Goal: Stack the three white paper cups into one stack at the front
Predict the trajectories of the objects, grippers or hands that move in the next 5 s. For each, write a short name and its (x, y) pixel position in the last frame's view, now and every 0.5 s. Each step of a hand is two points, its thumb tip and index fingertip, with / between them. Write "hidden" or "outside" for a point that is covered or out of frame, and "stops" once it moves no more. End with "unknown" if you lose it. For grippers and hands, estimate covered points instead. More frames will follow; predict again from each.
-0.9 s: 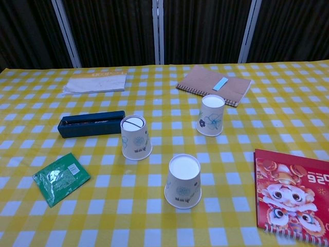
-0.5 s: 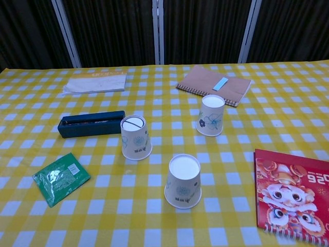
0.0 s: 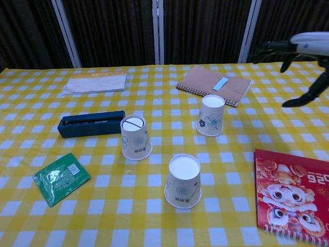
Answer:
white paper cup with flower print: (211, 116) (211, 116) (212, 117) (211, 110) (210, 104) (202, 130) (193, 148) (186, 156) (184, 170) (184, 177) (184, 177)
right robot hand: (283, 105)/(249, 58) (236, 109)/(211, 75) (213, 112)/(196, 92) (211, 104)/(200, 93) (215, 99)/(197, 85) (210, 129)/(185, 114) (202, 149)/(174, 134) (200, 158)/(161, 135) (233, 155)/(174, 104) (303, 122)/(247, 50) outside

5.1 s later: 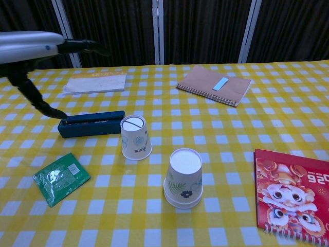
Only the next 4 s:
white paper cup with black line on its base: (136, 138) (136, 138) (134, 139) (136, 120) (164, 101) (182, 135) (186, 149) (185, 166) (185, 173)
left robot hand: (66, 116)/(109, 55) (130, 137)/(161, 105) (133, 144)/(145, 126) (135, 125)/(144, 106) (159, 107)/(174, 78) (176, 144)/(196, 116) (183, 155)/(208, 124) (181, 153)/(236, 96) (123, 126)/(163, 55)

